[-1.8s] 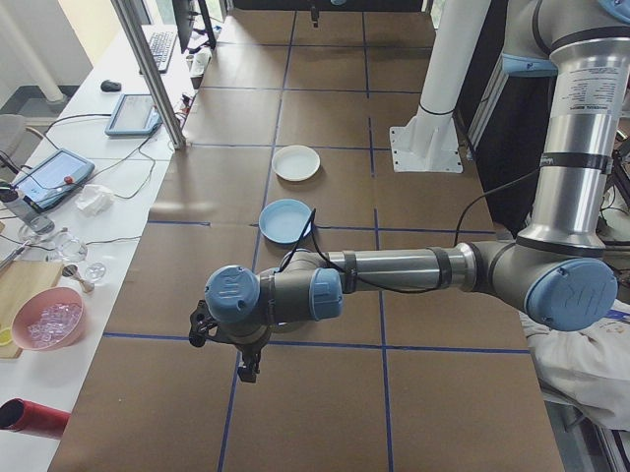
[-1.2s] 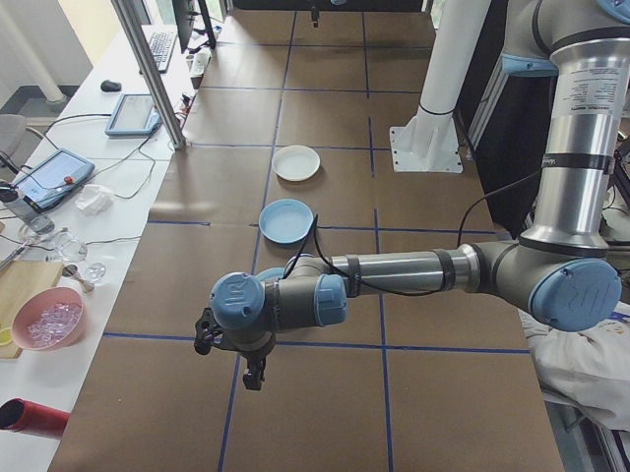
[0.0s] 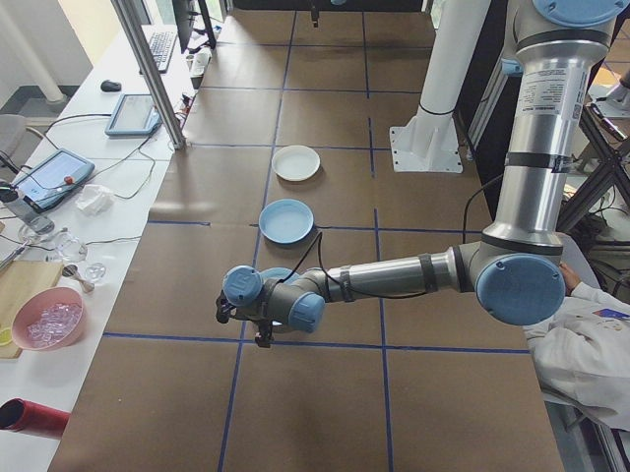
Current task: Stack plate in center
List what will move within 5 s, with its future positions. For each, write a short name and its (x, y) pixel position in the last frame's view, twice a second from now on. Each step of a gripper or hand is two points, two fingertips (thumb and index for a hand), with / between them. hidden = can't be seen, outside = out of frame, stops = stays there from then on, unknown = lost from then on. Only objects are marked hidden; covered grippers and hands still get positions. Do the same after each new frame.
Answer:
light blue plate: (277, 294) (277, 294) (277, 294) (278, 289) (279, 284) (277, 269) (274, 248) (276, 229) (278, 210) stops
left gripper: (263, 346)/(265, 339) (263, 345)/(265, 337) (264, 343)/(266, 335) (265, 337)/(267, 330) (266, 331)/(268, 325) (264, 314)/(265, 308) (259, 290)/(260, 285) (262, 268)/(263, 263) (265, 247)/(266, 242) (267, 246)/(268, 241) (270, 245)/(271, 240)

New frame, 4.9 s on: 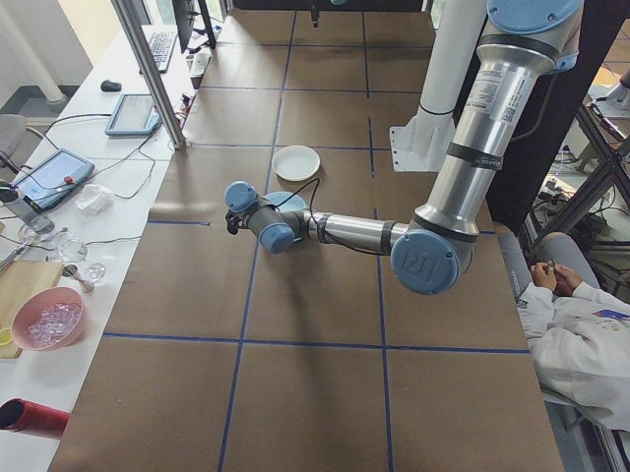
left gripper: (270, 245)/(271, 240) (271, 245)/(272, 240) (273, 247)/(274, 242) (275, 246)/(276, 241) (276, 242)/(277, 236) (276, 237)/(277, 231) (279, 227)/(280, 221) (283, 212)/(284, 206) (287, 197)/(288, 191) (290, 188)/(291, 183) (291, 187)/(292, 182)
hand on the right: (554, 269)/(551, 264) (552, 269)/(549, 264) (558, 270)/(556, 265) (561, 272)/(557, 270) (567, 273)/(563, 270) (573, 274)/(571, 268) outside outside outside outside (553, 255)/(556, 249)

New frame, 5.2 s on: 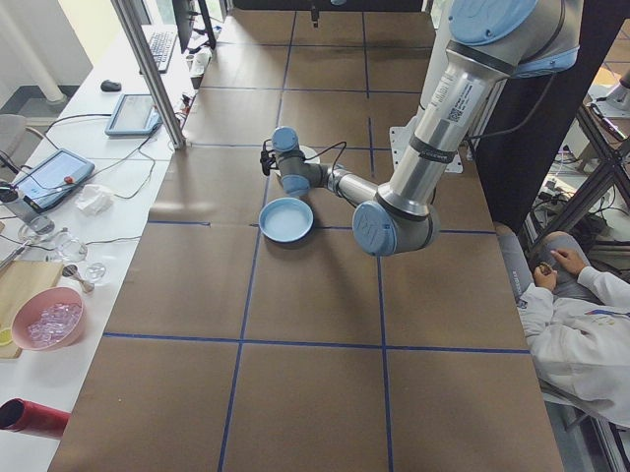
white plate: (295, 162) (295, 162) (288, 162) (280, 162) (273, 161) (274, 184) (277, 196) (281, 204) (284, 210) (285, 213) (285, 216)
left gripper: (291, 187)/(292, 182) (291, 186)/(292, 182) (286, 186)/(286, 182) (279, 187)/(280, 183) (272, 188)/(273, 184) (275, 212)/(276, 208) (278, 225)/(279, 221) (281, 233)/(282, 229) (284, 240)/(285, 236) (286, 242)/(287, 238) (286, 245)/(287, 240)
hand on the right: (553, 255)/(556, 249) (558, 255)/(562, 250) (558, 255)/(560, 249) (558, 255)/(557, 249) (557, 255)/(555, 249) (556, 255)/(553, 247) (552, 259)/(548, 253) (547, 265)/(542, 260) (544, 269)/(539, 265) stops

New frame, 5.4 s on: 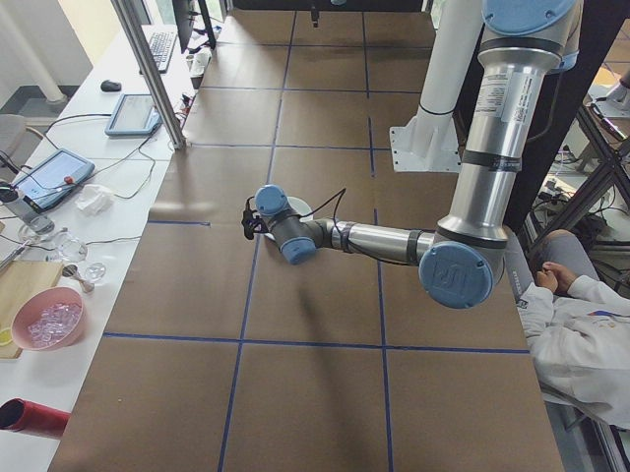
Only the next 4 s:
left gripper: (286, 247)/(287, 241) (265, 287)/(267, 280) (243, 327)/(247, 320) (238, 350)/(242, 342) (243, 356)/(249, 348) (245, 360)/(251, 351) (248, 363)/(253, 355) (251, 368)/(255, 360) (255, 376)/(258, 366)

